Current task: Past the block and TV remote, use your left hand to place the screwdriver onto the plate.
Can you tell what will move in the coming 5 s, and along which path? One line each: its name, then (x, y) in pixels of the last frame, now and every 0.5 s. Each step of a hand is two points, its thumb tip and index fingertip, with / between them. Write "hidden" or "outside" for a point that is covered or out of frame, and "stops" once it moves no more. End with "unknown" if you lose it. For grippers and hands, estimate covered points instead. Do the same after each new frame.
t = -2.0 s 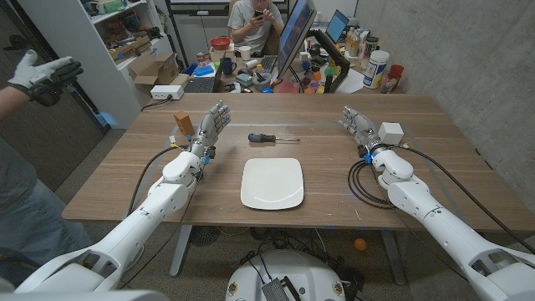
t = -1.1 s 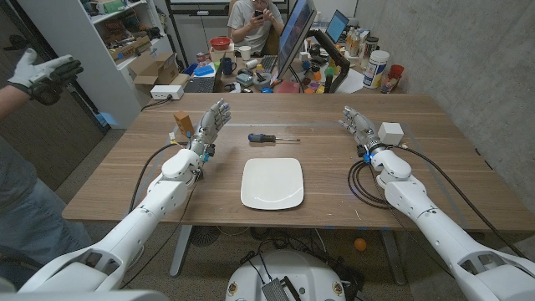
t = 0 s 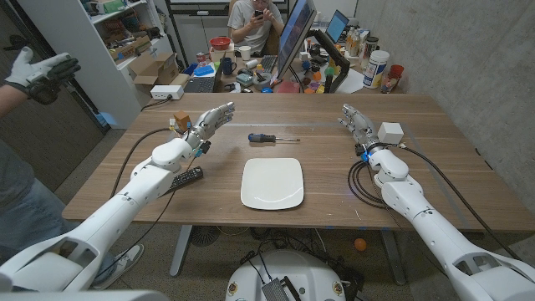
left robot hand: (232, 115)/(232, 103) (235, 113)/(237, 105) (242, 111)/(237, 105) (243, 113)/(236, 103) (242, 115)/(237, 101) (240, 123)/(237, 107) (238, 127)/(238, 111) (242, 130)/(242, 114) (248, 135)/(249, 117) (253, 137)/(255, 121) (258, 141)/(261, 125)
gloved human hand: (26, 48)/(68, 54) (24, 48)/(67, 55) (23, 48)/(66, 55) (22, 48)/(65, 54) (21, 47)/(65, 54) (22, 46)/(65, 53) (22, 45)/(65, 52) (20, 43)/(63, 49) (19, 41)/(63, 47) stops

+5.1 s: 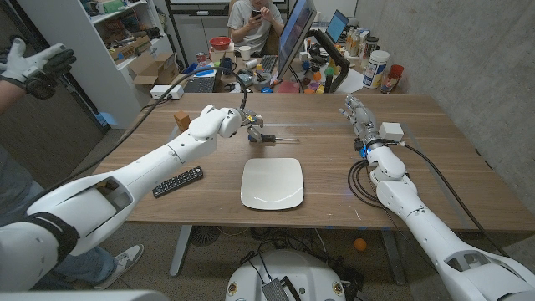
blue and black screwdriver: (271, 139) (271, 139) (271, 139) (271, 139) (270, 137) (270, 135) (272, 131) (275, 130) (278, 131) (279, 135) (281, 141)
left robot hand: (259, 141)/(262, 126) (261, 143)/(263, 130) (261, 144)/(262, 132) (260, 143)/(261, 134) (258, 143)/(260, 133) (259, 140)/(259, 132) (260, 137)/(261, 129) (262, 136)/(265, 127) (264, 137)/(267, 129) (264, 140)/(269, 132) (264, 144)/(270, 137)
gloved human hand: (18, 39)/(62, 45) (23, 42)/(66, 48) (29, 46)/(72, 52) (34, 48)/(76, 54) (35, 47)/(77, 54) (33, 46)/(75, 52) (29, 44)/(72, 50) (24, 42)/(68, 48) (20, 40)/(65, 47) (17, 39)/(62, 45) (14, 37)/(60, 44)

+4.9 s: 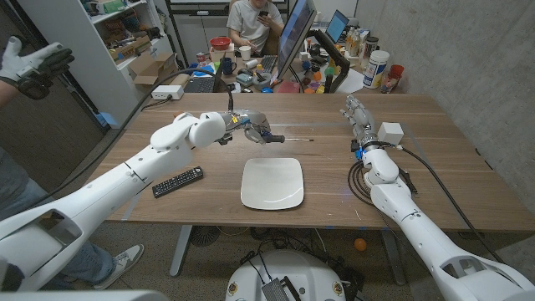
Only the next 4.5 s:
blue and black screwdriver: (281, 139) (283, 148) (286, 156) (286, 165) (285, 172) (282, 178) stops
left robot hand: (264, 143)/(270, 135) (264, 149)/(272, 143) (264, 156)/(273, 151) (265, 164)/(274, 159) (264, 171)/(273, 166) (262, 177)/(271, 171) (262, 179)/(271, 170) (265, 170)/(272, 158) (274, 132)/(275, 122) (282, 101)/(277, 93)
right robot hand: (340, 110)/(349, 95) (341, 109)/(350, 94) (342, 107)/(351, 92) (343, 108)/(352, 92) (344, 107)/(353, 92) (345, 107)/(355, 91) (345, 106)/(355, 91) (346, 105)/(356, 90) (351, 101)/(360, 85) (354, 97)/(363, 81)
gloved human hand: (14, 38)/(60, 44) (14, 36)/(60, 42) (13, 33)/(59, 39) (13, 35)/(59, 41) (13, 36)/(59, 41) (12, 35)/(59, 40) (12, 34)/(59, 40) (11, 34)/(56, 37) (9, 32)/(44, 22) (8, 31)/(35, 9)

